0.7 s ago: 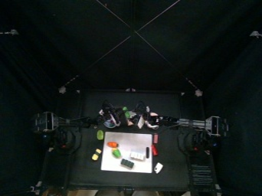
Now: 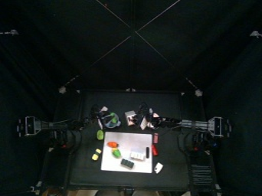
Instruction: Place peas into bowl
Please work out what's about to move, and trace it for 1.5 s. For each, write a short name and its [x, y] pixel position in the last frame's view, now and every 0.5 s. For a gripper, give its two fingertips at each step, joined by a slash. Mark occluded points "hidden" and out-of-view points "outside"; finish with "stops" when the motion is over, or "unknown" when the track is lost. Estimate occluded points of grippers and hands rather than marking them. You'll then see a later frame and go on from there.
green toy pea pod: [113, 118] [108, 120] stops
left gripper: [114, 117]/[113, 115] [110, 120]/[108, 117] stops

